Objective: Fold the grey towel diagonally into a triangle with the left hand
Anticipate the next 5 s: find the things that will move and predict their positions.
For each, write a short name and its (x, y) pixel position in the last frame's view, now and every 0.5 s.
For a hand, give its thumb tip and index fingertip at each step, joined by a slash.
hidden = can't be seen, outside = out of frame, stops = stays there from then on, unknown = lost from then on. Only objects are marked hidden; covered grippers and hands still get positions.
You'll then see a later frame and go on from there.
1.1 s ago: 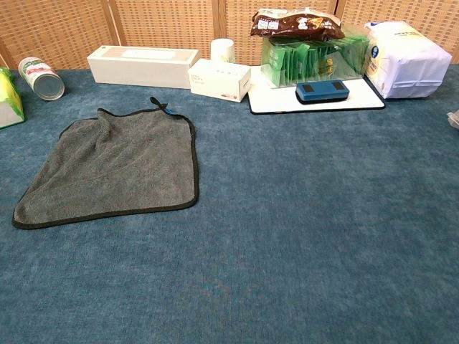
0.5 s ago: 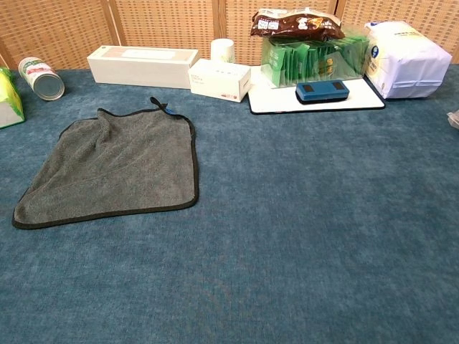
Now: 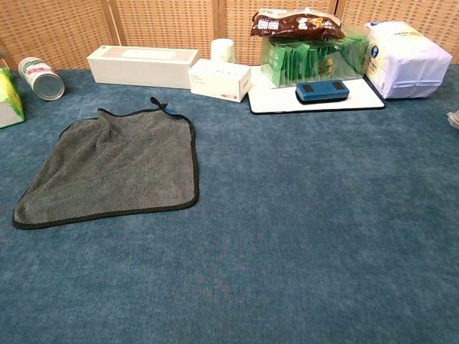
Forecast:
grey and blue towel: (117, 166) (117, 166) (117, 166) (117, 166) (117, 165) (117, 165) (117, 164) (116, 164) (111, 167) (103, 171) (96, 175)
left robot hand: outside (77, 114)/(107, 66) (128, 117)/(155, 82) (146, 118)/(164, 97) (156, 111)/(162, 105) (157, 108)/(161, 103) (156, 106)/(158, 101) (142, 107)/(145, 102) (97, 122)/(101, 117) (58, 150)/(61, 144) (27, 170)/(31, 163)

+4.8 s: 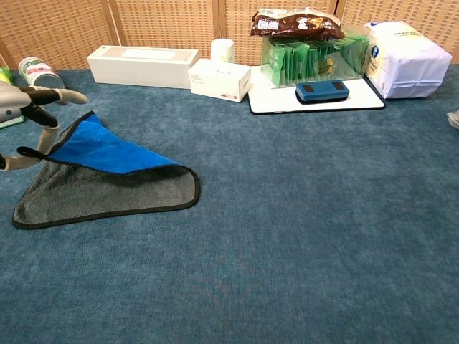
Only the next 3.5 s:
grey and blue towel: (99, 173) (92, 178) (88, 180) (86, 181) stops
left robot hand: (38, 160)/(42, 153) (11, 185)/(16, 178) (3, 200)/(6, 194) (0, 212)/(2, 206) (0, 218)/(1, 212) (0, 213)/(44, 171) (0, 200)/(48, 148) outside

